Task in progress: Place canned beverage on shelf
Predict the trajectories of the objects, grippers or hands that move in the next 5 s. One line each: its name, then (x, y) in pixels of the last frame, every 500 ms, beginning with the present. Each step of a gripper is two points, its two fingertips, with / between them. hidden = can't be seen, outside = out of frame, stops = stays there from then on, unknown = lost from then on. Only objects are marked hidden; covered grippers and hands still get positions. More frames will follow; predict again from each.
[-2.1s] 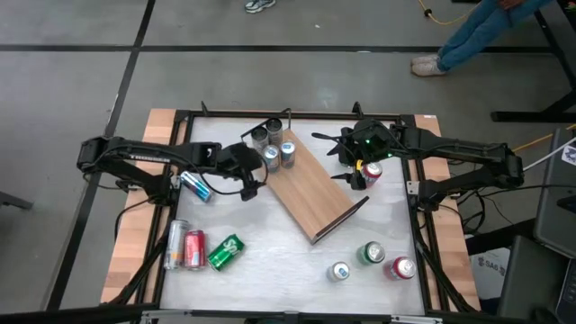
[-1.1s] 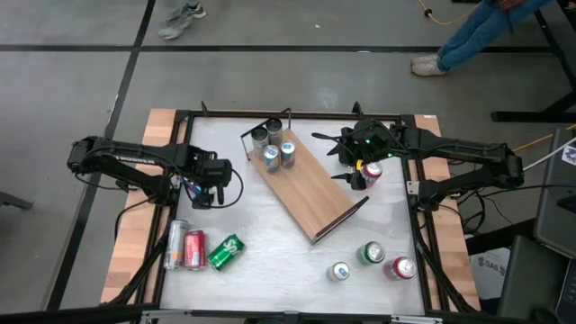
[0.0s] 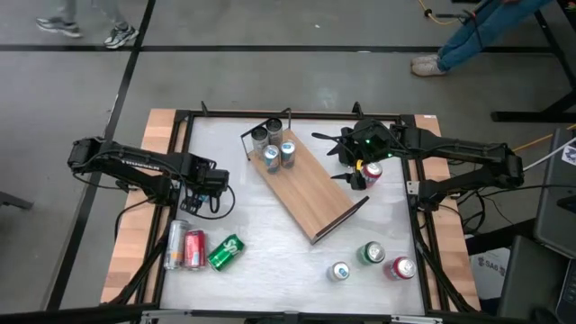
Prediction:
slim blue can: (195, 186) (195, 186) hidden hidden hidden hidden (265, 185) (282, 183) (295, 180) stops
robot's left gripper: (208, 182)/(200, 200) (208, 183)/(201, 200) (207, 184)/(200, 201) (209, 186)/(203, 200) (223, 185)/(223, 196) (251, 181)/(254, 193) (269, 178)/(275, 189) (286, 174)/(293, 185) (297, 171)/(304, 181) (296, 172)/(305, 184) (296, 172)/(306, 186)

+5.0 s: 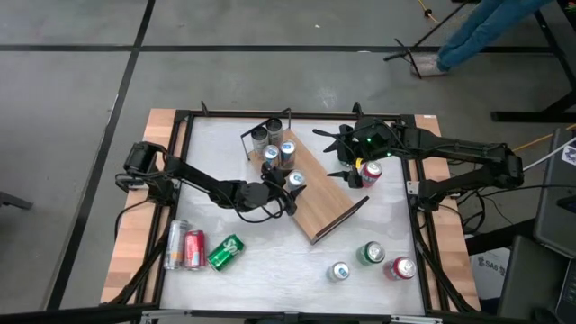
robot's left gripper: (296, 172)/(306, 186) (296, 171)/(306, 185) (299, 166)/(308, 181) (300, 161)/(310, 177) (315, 159)/(323, 177) (310, 163)/(313, 182) (300, 164)/(301, 182) (300, 167)/(301, 185) (300, 169)/(301, 186) (296, 173)/(297, 190) (296, 174)/(298, 188)

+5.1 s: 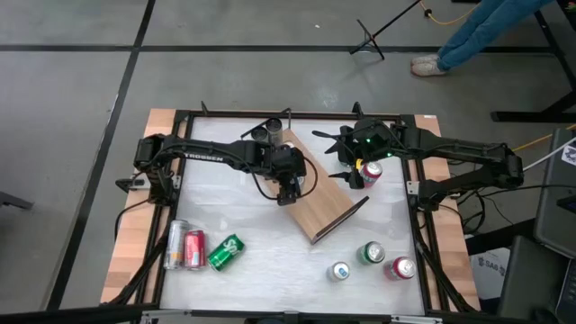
slim blue can: (294, 183) hidden hidden hidden hidden hidden (284, 172) stops
robot's left gripper: (296, 175)/(298, 187) (294, 172)/(297, 184) (285, 163)/(289, 174) (282, 162)/(288, 173) (282, 160)/(288, 175) (283, 159)/(289, 174) (284, 158)/(288, 174) (264, 187)/(268, 203) (239, 221)/(245, 237) (230, 234)/(236, 248) (229, 236)/(236, 250)
robot's right gripper: (329, 176)/(326, 154) (329, 176)/(326, 154) (329, 176)/(326, 154) (329, 176)/(326, 154) (329, 176)/(326, 154) (329, 176)/(326, 154) (330, 173)/(327, 151) (330, 174)/(327, 152) (333, 187)/(325, 166) stops

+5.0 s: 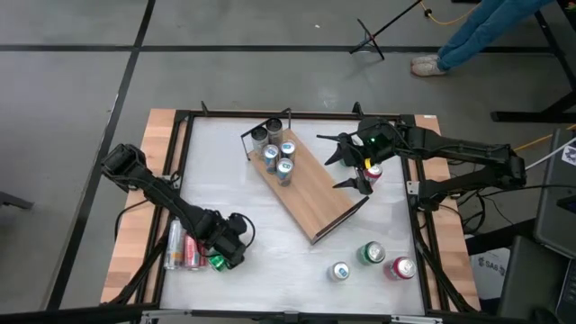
green soda can: (226, 252) (226, 253) (226, 254) (227, 255) (236, 249) (256, 233) (277, 210) (288, 193) (290, 190) stops
robot's left gripper: (228, 236)/(236, 250) (230, 237)/(237, 251) (233, 233)/(243, 251) (231, 237)/(242, 254) (232, 239)/(241, 254) (258, 223)/(269, 236) (277, 195)/(289, 209) (290, 179)/(301, 195) stops
robot's right gripper: (332, 186)/(325, 165) (332, 186)/(325, 165) (332, 186)/(325, 165) (332, 186)/(325, 165) (332, 186)/(325, 165) (332, 186)/(325, 165) (330, 185)/(324, 164) (310, 185)/(307, 166) (299, 193)/(299, 172) (294, 194)/(295, 175) (291, 197)/(293, 179)

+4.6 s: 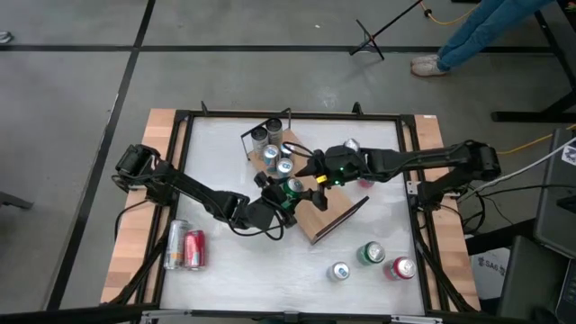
robot's left gripper: (291, 178)/(302, 194) (293, 178)/(303, 194) (293, 178)/(303, 194) (293, 177)/(305, 196) (296, 178)/(308, 201) (289, 177)/(301, 200) (266, 168)/(278, 192) (262, 169)/(273, 193) stops

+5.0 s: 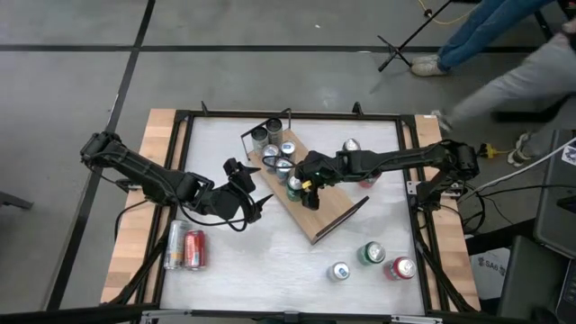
robot's left gripper: (261, 170)/(273, 194) (261, 170)/(273, 194) (261, 170)/(273, 194) (261, 170)/(273, 194) (265, 182)/(273, 206) stops
robot's right gripper: (294, 194)/(297, 175) (293, 194)/(297, 175) (298, 188)/(301, 168) (310, 222)/(310, 200) (337, 278)/(330, 252) (337, 274)/(342, 250) (332, 275)/(340, 254) stops

